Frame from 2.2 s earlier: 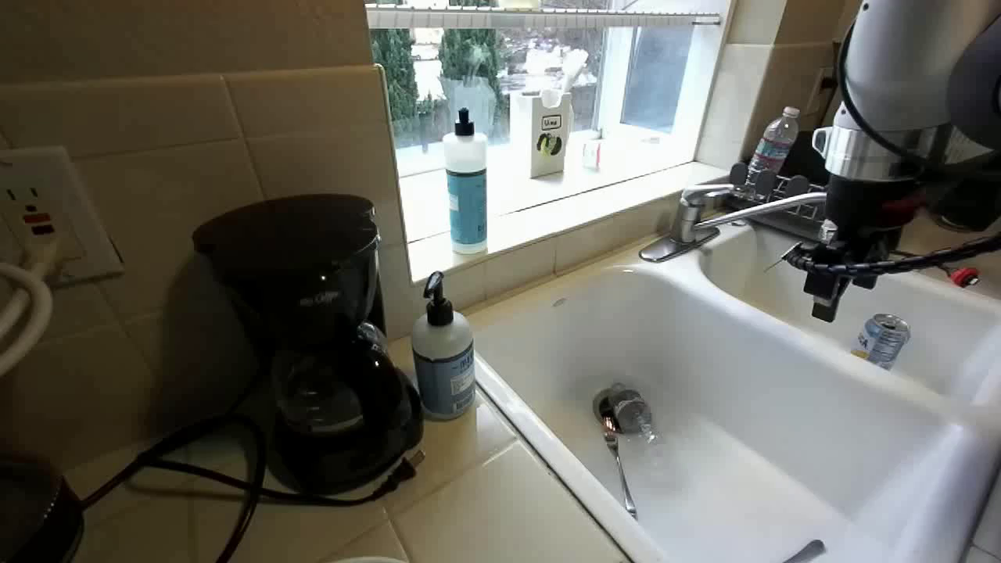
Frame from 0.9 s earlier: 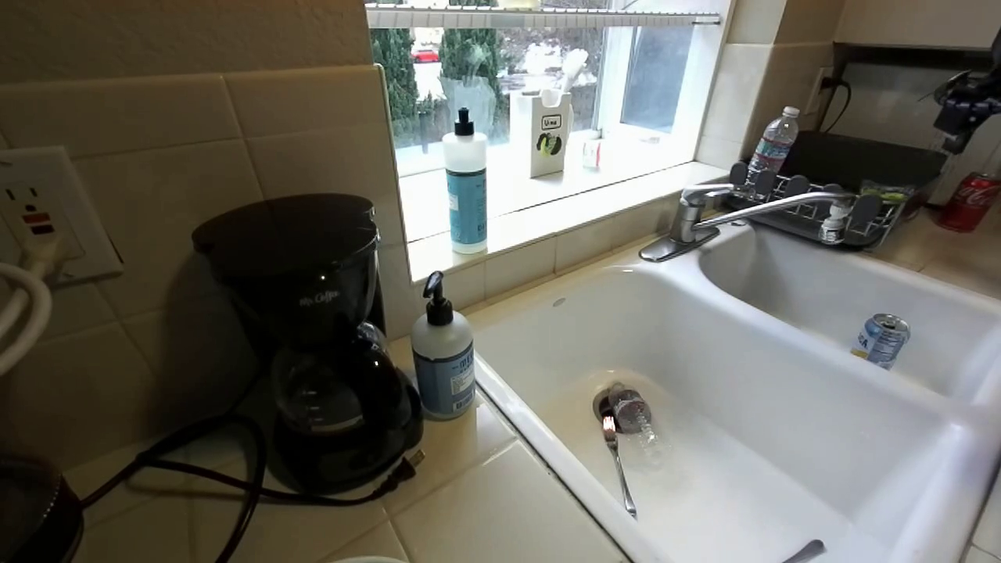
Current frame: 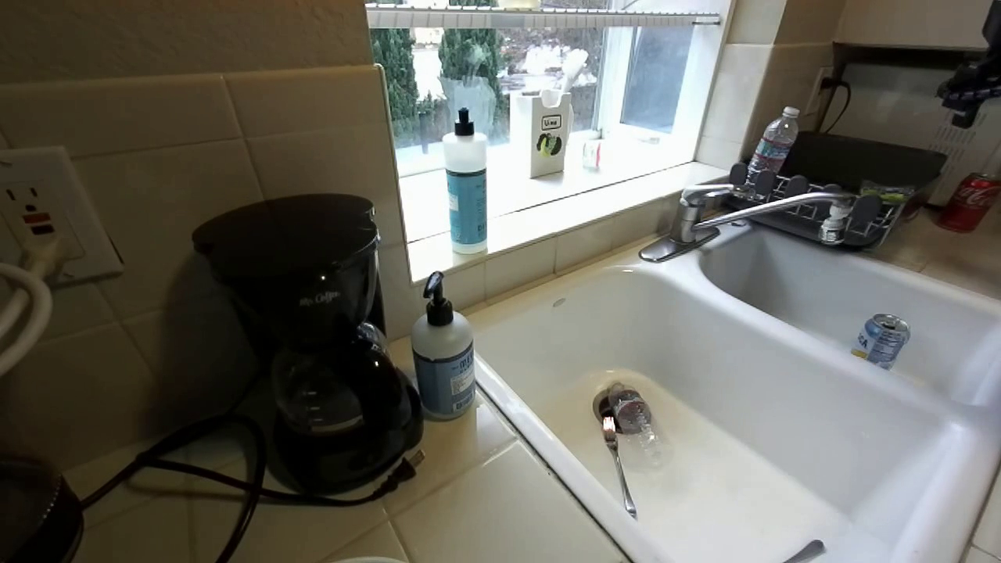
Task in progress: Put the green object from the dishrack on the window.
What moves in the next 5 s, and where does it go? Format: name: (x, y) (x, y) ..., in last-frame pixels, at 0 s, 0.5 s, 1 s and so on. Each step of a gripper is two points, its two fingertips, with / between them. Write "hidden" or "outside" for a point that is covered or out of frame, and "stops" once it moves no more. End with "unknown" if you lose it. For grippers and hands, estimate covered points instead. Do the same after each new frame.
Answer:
green packet: (884, 199) (884, 199) (884, 199) (884, 199) (884, 199) (884, 199) (884, 199) (884, 199) (884, 199) (880, 199) (889, 161)
black robot gripper: (960, 127)/(948, 103) (956, 138)/(923, 121) (960, 149)/(923, 129) (954, 162)/(916, 141) (931, 175)/(897, 157) (927, 178)/(898, 161) (914, 183)/(887, 164) (893, 192)/(867, 174) (884, 194)/(864, 180) (878, 193)/(865, 185) (891, 155)/(882, 149)

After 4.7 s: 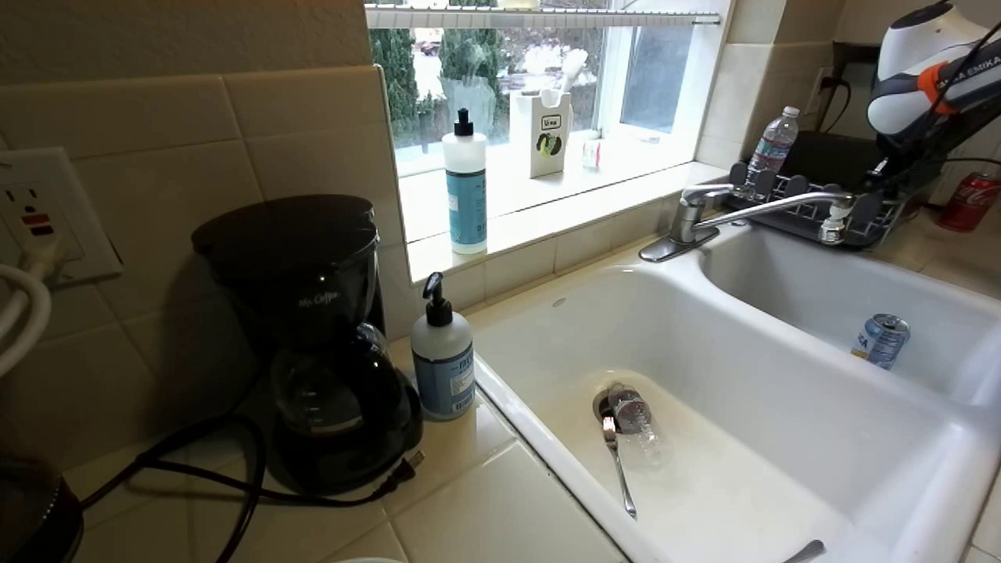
green packet: (879, 199) (893, 142) (893, 87) (859, 48) (847, 32) hidden hidden hidden hidden hidden (635, 0)
black robot gripper: (876, 192)/(866, 186) (898, 136)/(890, 130) (906, 82)/(898, 75) (878, 40)/(870, 32) (869, 24)/(861, 16) outside outside outside outside outside outside

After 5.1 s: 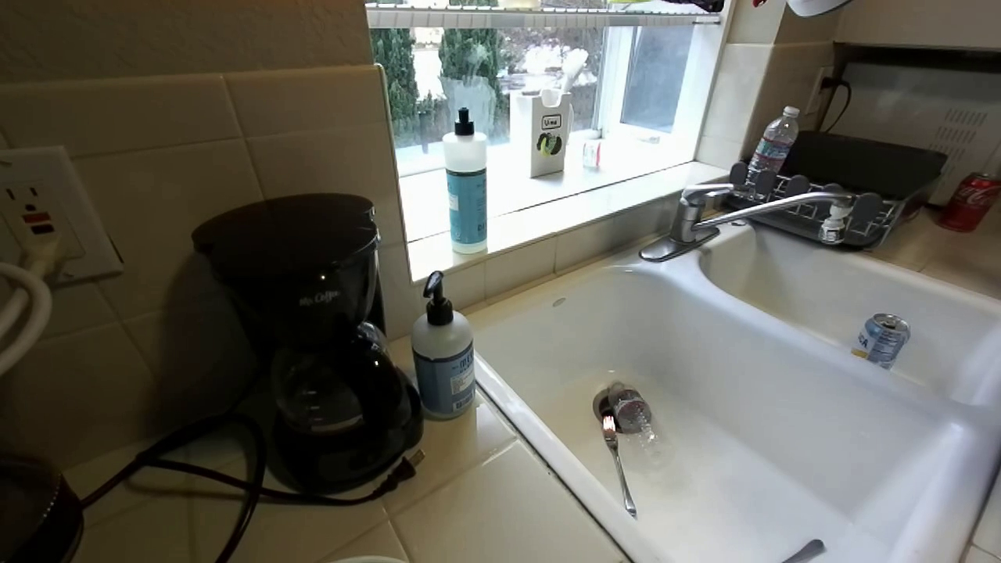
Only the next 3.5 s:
green packet: (635, 0) (635, 0) (635, 0) (627, 2) (618, 4) (610, 6) stops
black robot gripper: outside outside outside outside outside (640, 9)/(628, 2) (669, 20)/(651, 2) outside

